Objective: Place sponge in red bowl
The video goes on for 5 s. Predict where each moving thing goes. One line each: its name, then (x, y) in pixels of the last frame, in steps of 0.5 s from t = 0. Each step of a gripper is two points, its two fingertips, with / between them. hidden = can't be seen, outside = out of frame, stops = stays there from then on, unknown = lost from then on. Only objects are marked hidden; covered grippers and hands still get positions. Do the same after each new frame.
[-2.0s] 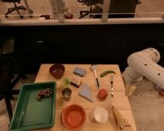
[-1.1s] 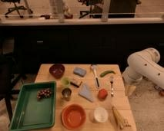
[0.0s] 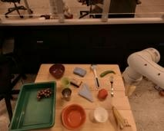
robot's right gripper: (127, 95)/(122, 76) (127, 95)/(122, 76) (127, 95)/(122, 76) (127, 95)/(122, 76) (127, 95)/(122, 76) (126, 94)/(121, 75) (117, 86)/(115, 68) (107, 80)/(107, 63) (101, 77)/(103, 62) (100, 76)/(104, 61) (93, 69)/(100, 56)

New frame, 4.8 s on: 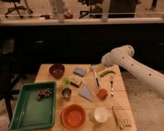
blue sponge: (80, 72) (80, 72) (80, 72) (80, 72) (80, 72) (80, 72) (80, 72) (80, 72) (80, 71) (81, 69) (82, 67)
robot's right gripper: (96, 71)/(103, 57) (90, 67)/(97, 55) (84, 67)/(91, 56) (79, 69)/(88, 59) (77, 72)/(85, 62) (77, 74)/(84, 64) (77, 76)/(84, 66) (79, 76)/(85, 66) (79, 75)/(83, 69) (83, 70)/(83, 69) (86, 68)/(86, 67)

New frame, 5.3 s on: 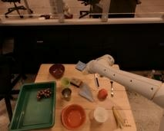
blue sponge: (82, 67) (79, 69) (78, 74) (77, 76) (75, 77) (74, 83) (74, 89) (74, 95) (76, 101) (78, 106) (77, 109)
robot's right gripper: (84, 68)/(85, 67) (82, 70)/(82, 69) (81, 76)/(81, 75) (81, 76)/(81, 75) (79, 77)/(79, 76) (76, 80)/(76, 79) (76, 87)/(76, 85) (78, 93)/(77, 92) (81, 101)/(81, 99) (82, 104)/(82, 103) (80, 109)/(80, 107)

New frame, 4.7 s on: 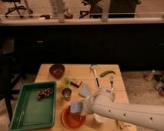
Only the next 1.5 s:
blue sponge: (77, 108) (77, 109) (76, 111) (75, 113)
robot's right gripper: (81, 106)/(81, 105) (79, 110)/(79, 109) (78, 112)/(78, 111) (79, 116)/(78, 107)

